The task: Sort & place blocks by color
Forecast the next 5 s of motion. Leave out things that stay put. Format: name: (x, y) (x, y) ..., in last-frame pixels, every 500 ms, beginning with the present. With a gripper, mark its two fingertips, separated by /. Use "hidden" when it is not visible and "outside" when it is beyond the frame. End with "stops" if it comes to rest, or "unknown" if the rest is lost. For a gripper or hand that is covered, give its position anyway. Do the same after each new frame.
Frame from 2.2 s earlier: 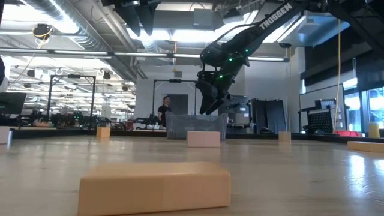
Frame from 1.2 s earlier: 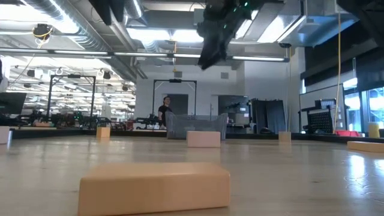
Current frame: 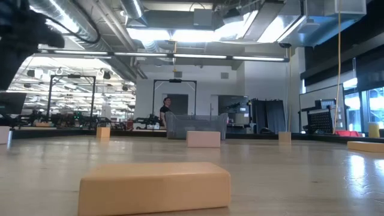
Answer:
pale pink rectangular block: (4, 135) (4, 135) (4, 136) (6, 137) (10, 136) (14, 135) stops
robot's left gripper: outside outside outside outside/(3, 139) (11, 130)/(31, 133) outside/(13, 100) (8, 95)/(22, 105) (7, 115)/(23, 124) (29, 124)/(45, 131) outside/(3, 122) outside/(11, 141)

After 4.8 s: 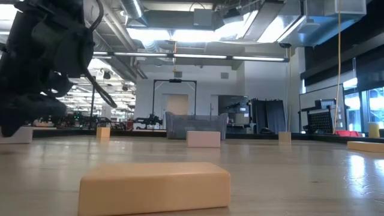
pale pink rectangular block: (14, 135) (22, 135) (46, 135) (55, 136) (55, 136) (55, 136) (56, 136) (57, 136) (59, 123) hidden hidden
robot's left gripper: outside/(1, 134) (12, 132)/(26, 140) (46, 113)/(58, 119) (57, 113)/(63, 120) (65, 119)/(71, 123) (64, 120)/(70, 124) (57, 128)/(64, 133) (54, 143)/(61, 147) (55, 135)/(59, 137) (36, 68)/(36, 63) outside

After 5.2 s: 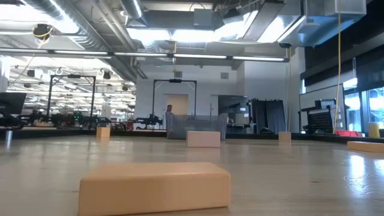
robot's left gripper: outside outside outside outside outside (35, 9)/outside (48, 4)/outside (42, 5)/outside stops
robot's right gripper: outside outside outside outside outside/(226, 7) (236, 2)/(221, 15) (202, 51)/(197, 59) (198, 105)/(195, 105) (205, 111)/(202, 113) (214, 135)/(208, 135) (215, 150)/(212, 149)

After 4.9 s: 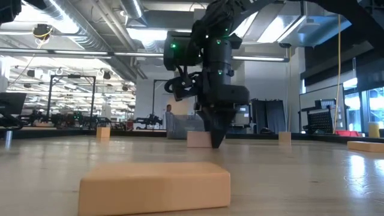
pink rectangular block: (203, 139) (193, 132) (182, 107) (168, 72) (155, 46) (147, 33) (140, 23) stops
robot's left gripper: (42, 5)/outside (41, 5)/outside (38, 5)/outside (49, 8)/outside (82, 9)/outside (112, 17)/(123, 1) (123, 19)/(134, 3) (132, 21)/(143, 4) (134, 21)/(145, 6) (138, 25)/(145, 14) (137, 25)/(145, 15)
robot's right gripper: (217, 150)/(212, 149) (209, 146)/(207, 145) (190, 119)/(190, 117) (175, 80)/(178, 78) (155, 56)/(158, 53) (151, 46)/(154, 43) (145, 39)/(149, 36) (143, 35)/(146, 32) stops

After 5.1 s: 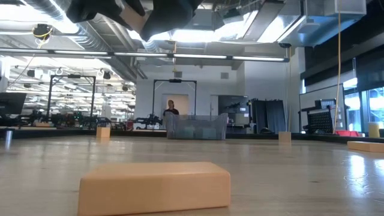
pink rectangular block: (137, 23) (125, 29) (83, 22) hidden hidden hidden hidden hidden hidden hidden hidden
robot's left gripper: (135, 27)/(143, 17) (122, 29)/(129, 20) (78, 24)/(82, 15) outside outside outside outside outside outside outside outside
robot's right gripper: (142, 36)/(146, 33) (141, 33)/(145, 30) (148, 20)/(153, 18) (159, 7)/(164, 5) (159, 7)/(164, 5) (159, 7)/(164, 5) (159, 7)/(164, 5) (160, 8)/(166, 6) (163, 7)/(168, 5) (177, 3)/(183, 4) (220, 37)/(228, 37)

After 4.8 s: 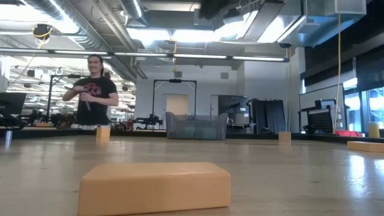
small tan block: (285, 137) (285, 137) (285, 137) (285, 137) (285, 137) (285, 137) (285, 137) (284, 137) (280, 137) (277, 137) (274, 137)
robot's left gripper: outside (30, 31)/(32, 21) (67, 42)/(71, 36) (80, 51)/(84, 48) (91, 53)/(96, 51) (100, 55)/(106, 52) stops
robot's right gripper: (201, 20)/(207, 21) (240, 55)/(247, 54) (258, 80)/(263, 78) (265, 102)/(272, 101) (280, 122)/(288, 119) (275, 124)/(285, 122) (276, 124)/(286, 122) (280, 134)/(290, 132) (274, 133)/(284, 132) (269, 134)/(279, 132) (269, 136)/(279, 135)

